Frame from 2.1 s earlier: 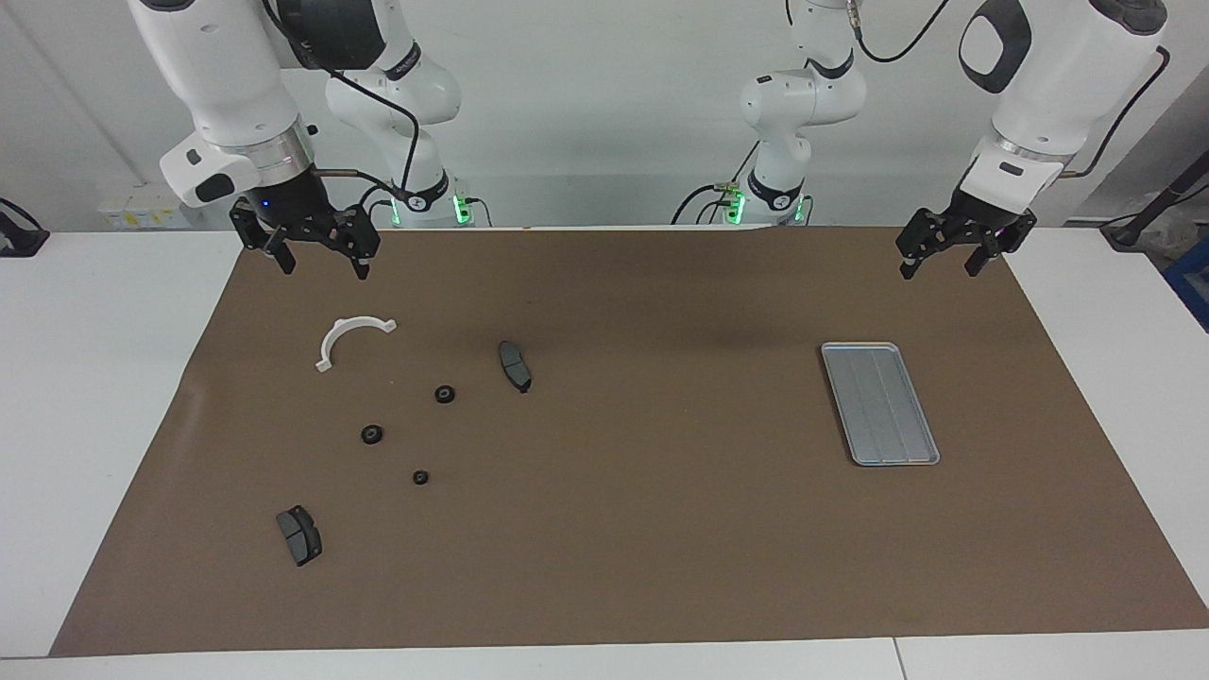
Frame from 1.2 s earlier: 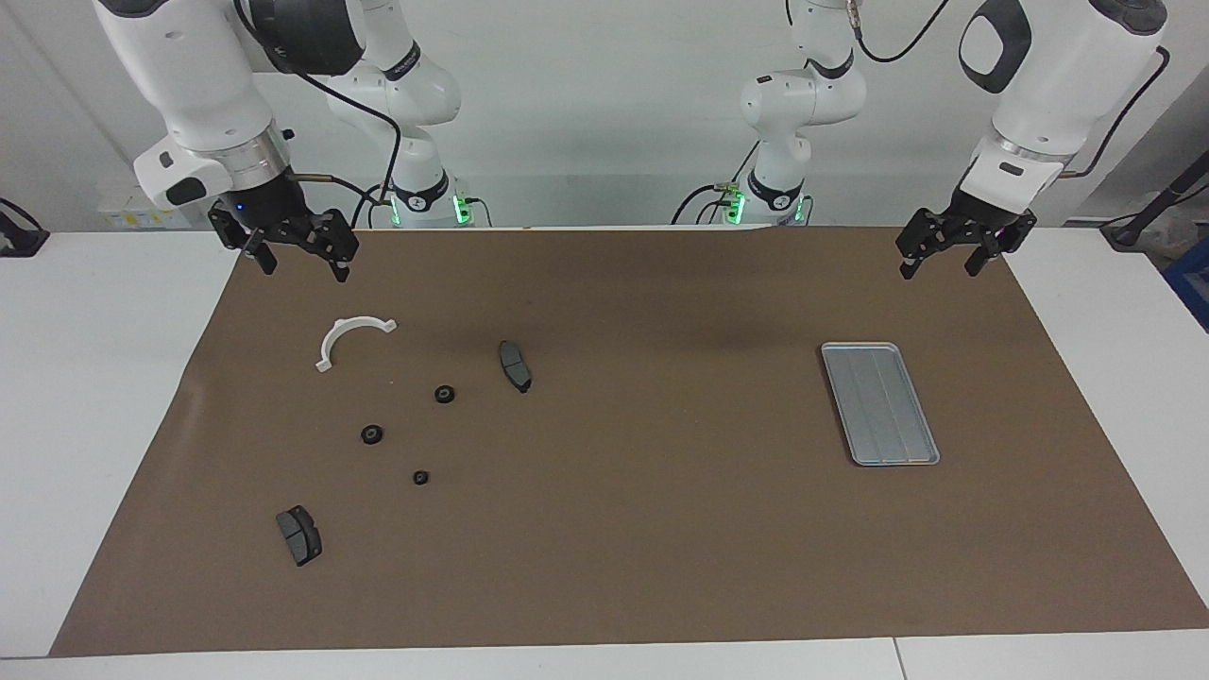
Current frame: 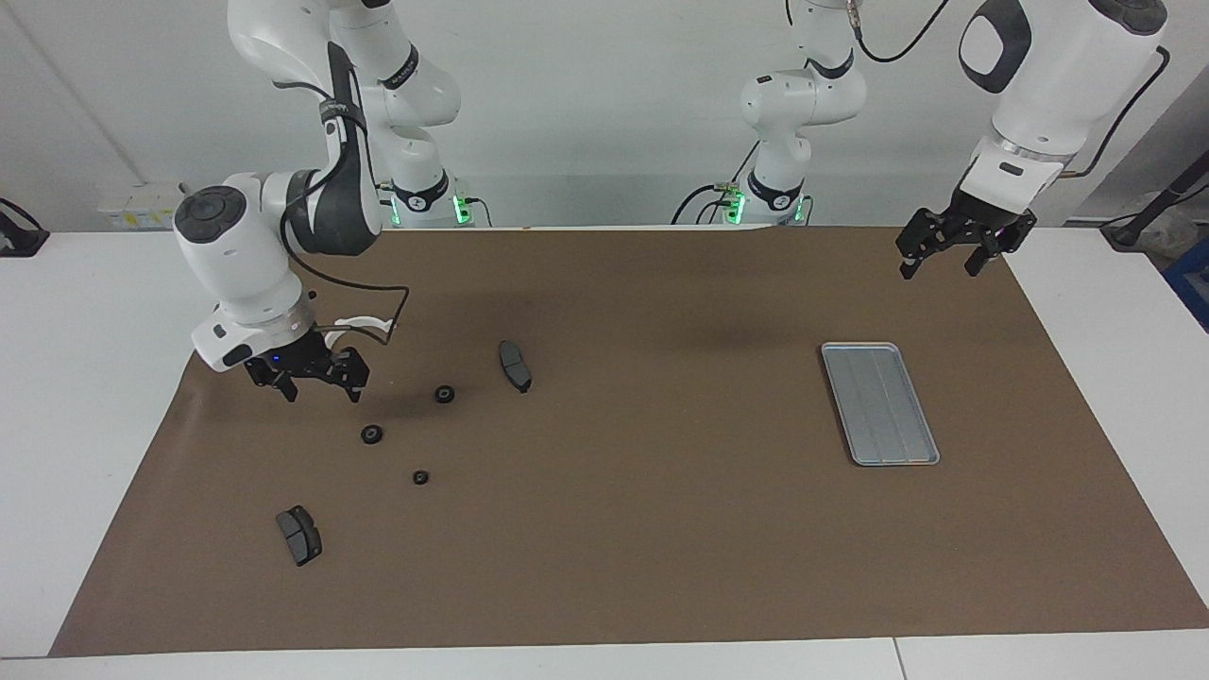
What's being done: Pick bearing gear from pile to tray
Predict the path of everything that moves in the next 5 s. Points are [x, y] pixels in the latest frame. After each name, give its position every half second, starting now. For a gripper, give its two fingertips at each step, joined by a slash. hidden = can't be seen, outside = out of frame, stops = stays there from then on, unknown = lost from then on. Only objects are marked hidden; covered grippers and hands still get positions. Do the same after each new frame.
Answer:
black bearing gear: [372, 434] [372, 434] [372, 434] [372, 434] [373, 436] [447, 432] [555, 426] [610, 425] [628, 407] [638, 397] [638, 397]
robot's left gripper: [913, 271]/[974, 268] [913, 271]/[974, 268] [913, 271]/[974, 268] [913, 271]/[974, 268] [913, 271]/[974, 268] [913, 271]/[974, 268] [915, 273]/[975, 269] [918, 277]/[979, 273] [911, 303]/[970, 298] [874, 325]/[931, 317] [823, 360]/[878, 352]
robot's right gripper: [295, 398]/[353, 399] [318, 425]/[367, 424] [339, 439]/[381, 435] [352, 440]/[385, 437] [361, 442]/[381, 440] [435, 438]/[455, 438] [547, 426]/[566, 427] [610, 427]/[630, 429] [629, 403]/[648, 404] [607, 400]/[651, 403] [508, 400]/[561, 403]

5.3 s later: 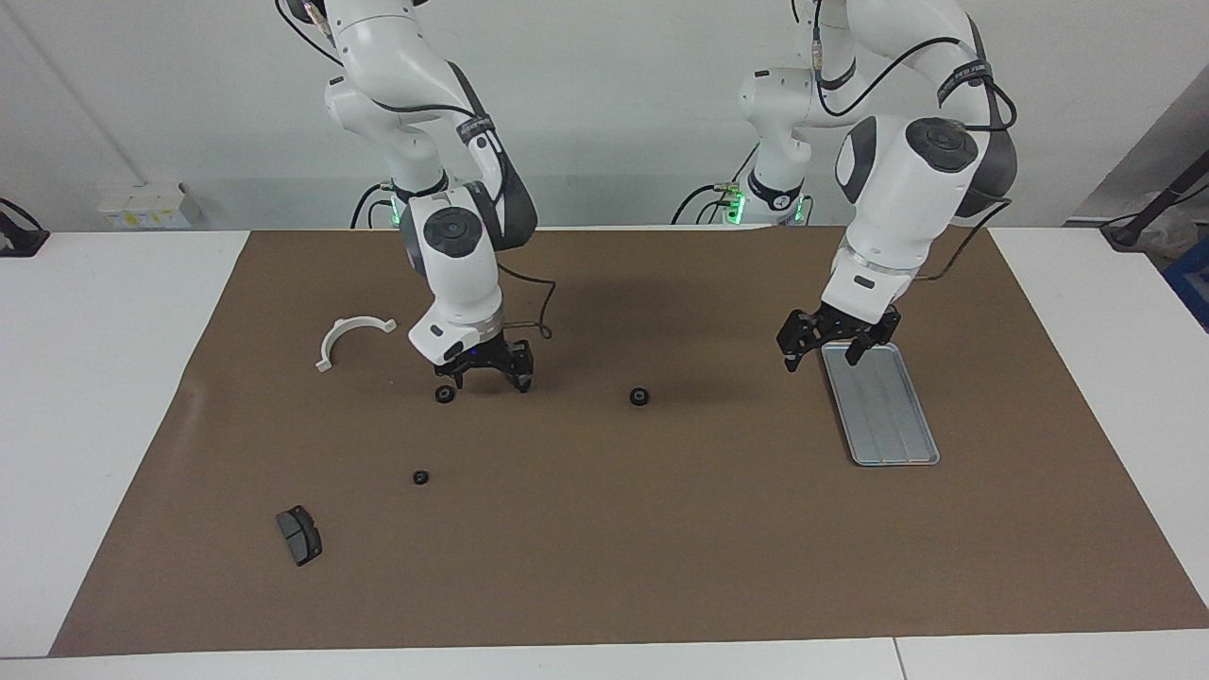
black bearing gear: [444, 395] [444, 395] [444, 395] [444, 395] [444, 395] [444, 395] [442, 396] [455, 402] [466, 408] [483, 415] [503, 415]
robot's left gripper: [797, 367]/[853, 360] [692, 379]/[745, 371] [626, 393]/[677, 387] [619, 392]/[668, 388] [608, 385]/[656, 383] [609, 386]/[654, 384] [612, 389]/[651, 386] [614, 393]/[650, 391] [615, 396]/[649, 394] stops
robot's right gripper: [463, 386]/[515, 385] [428, 390]/[479, 387] [423, 392]/[472, 389] [428, 394]/[468, 391] [420, 398]/[457, 396] [426, 398]/[455, 396] [432, 399]/[451, 398] [445, 404]/[465, 403] [456, 413]/[476, 412] [474, 418]/[495, 418] [495, 418]/[516, 418]

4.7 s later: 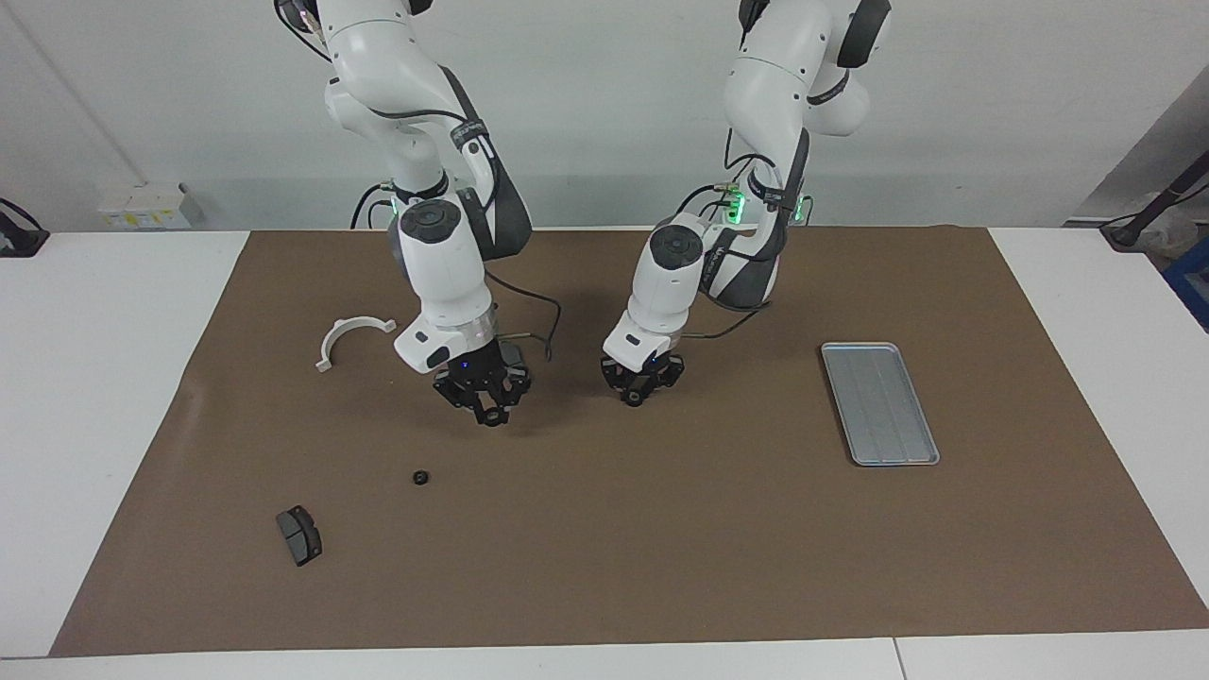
black bearing gear: [635, 397] [641, 400] [709, 419] [826, 410] [871, 400] [875, 399] [867, 406] stops
black bearing gear: [491, 417] [512, 414] [546, 404] [629, 397] [644, 383] stops
robot's left gripper: [623, 398]/[643, 397] [630, 402]/[649, 401] [702, 420]/[722, 418] [820, 404]/[841, 407] [870, 394]/[891, 399] [870, 391]/[890, 397] [866, 389]/[894, 398] [840, 392]/[869, 400] [761, 396]/[791, 398] [671, 403]/[703, 399] [635, 395]/[669, 392]
robot's right gripper: [482, 420]/[503, 420] [504, 417]/[524, 417] [538, 407]/[559, 407] [622, 399]/[641, 400] [639, 384]/[657, 385] [609, 393]/[653, 396] [519, 430]/[575, 437] [420, 462]/[477, 468] [404, 467]/[452, 475] [402, 470]/[436, 476] [412, 472]/[429, 475]

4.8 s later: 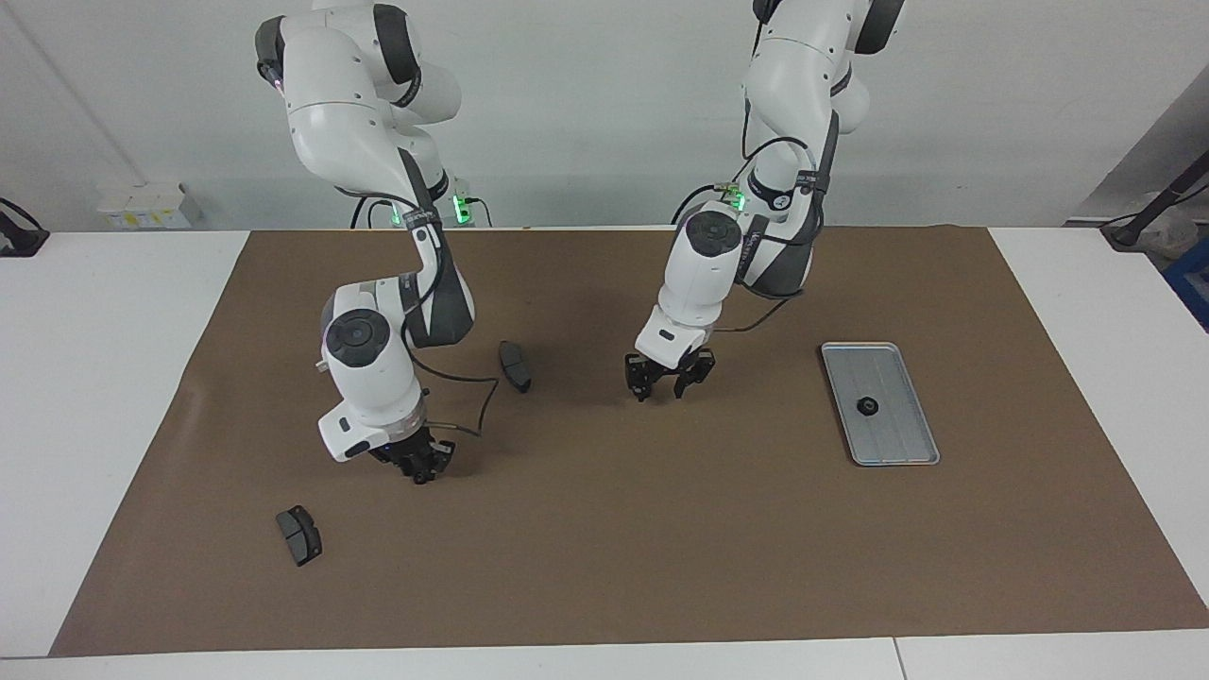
black bearing gear: [642, 389] [642, 389] [642, 389] [642, 389] [643, 390] [663, 395] [746, 399] [829, 395] [871, 390] [884, 389] [890, 389]
small black bearing gear: [421, 478] [421, 478] [425, 470] [472, 457] [506, 445] [546, 429] [597, 406] [623, 390] stops
robot's left gripper: [642, 399]/[676, 395] [631, 395]/[665, 392] [627, 396]/[660, 393] [627, 396]/[655, 394] [634, 396]/[652, 395] [648, 403]/[666, 401] [731, 410]/[750, 408] [821, 396]/[841, 400] [879, 383]/[897, 389] [882, 377]/[910, 388] [849, 381]/[879, 390]
robot's right gripper: [407, 472]/[430, 476] [413, 473]/[427, 475] [419, 465]/[433, 467] [461, 454]/[475, 456] [500, 443]/[514, 443] [537, 429]/[551, 429] [590, 407]/[603, 408] [625, 384]/[637, 384] [608, 386]/[641, 388] [523, 392]/[579, 397] [408, 366]/[468, 373]

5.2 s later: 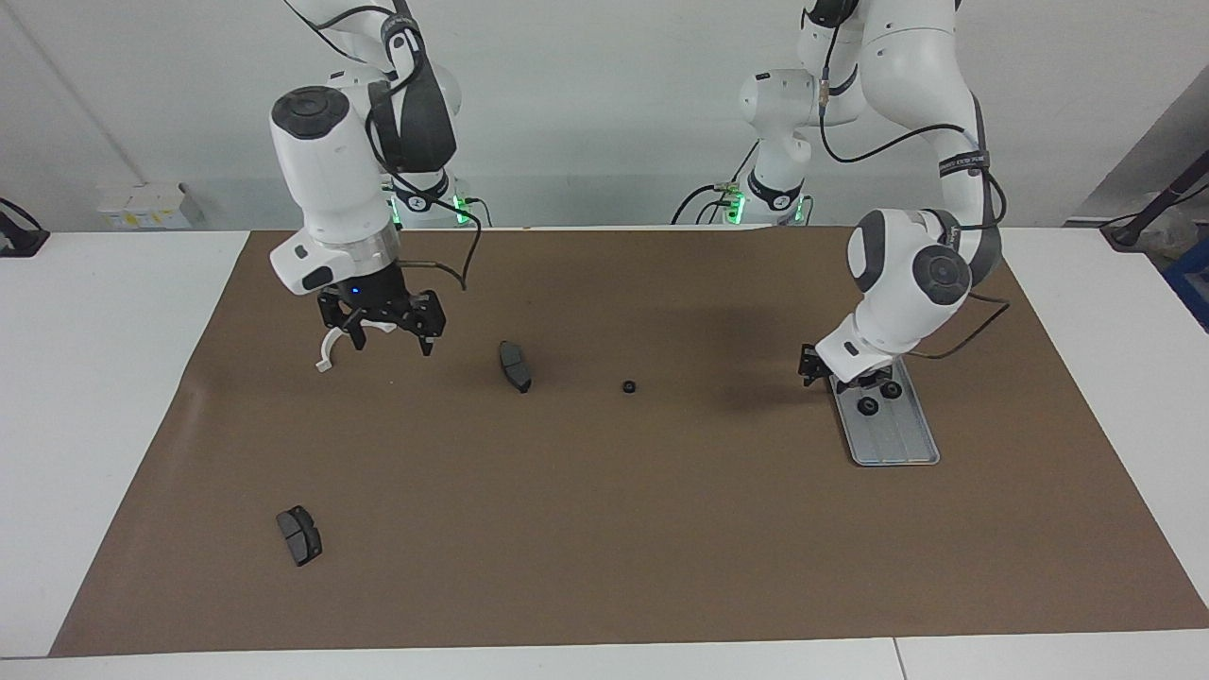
small black bearing gear: [629, 387] [629, 387] [629, 387] [629, 387] [629, 387] [629, 387] [629, 387] [629, 389] [631, 391] [650, 398] [718, 400]
robot's left gripper: [812, 382]/[842, 389] [714, 389]/[745, 388] [634, 393]/[664, 391] [620, 395]/[649, 394] [614, 394]/[641, 393] [616, 394]/[639, 394] [618, 394]/[637, 394] [622, 395]/[635, 394] [622, 395]/[635, 394] [639, 401]/[652, 400] [706, 407]/[719, 407]
robot's right gripper: [364, 345]/[426, 351] [296, 294]/[363, 299] [284, 281]/[352, 287] [279, 281]/[348, 287] [268, 274]/[338, 281] [268, 268]/[336, 276] [275, 266]/[343, 273] [283, 264]/[350, 270] stops

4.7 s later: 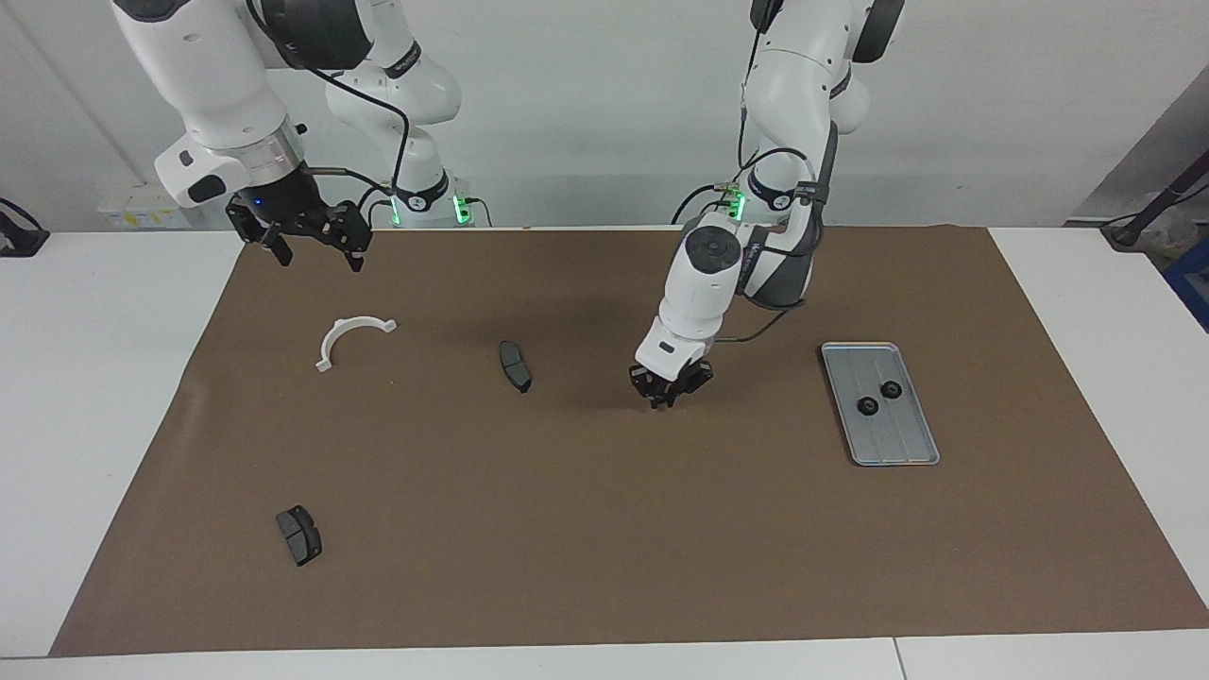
small black bearing gear: [661, 402] [758, 399] [813, 391] [867, 383] stops
robot's left gripper: [656, 406]/[669, 405] [751, 401]/[765, 402] [831, 393]/[845, 396] [863, 381]/[877, 386] [853, 372]/[887, 384] [885, 339]/[941, 356] [920, 283]/[986, 297] [924, 256]/[990, 264] [914, 251]/[979, 259] stops

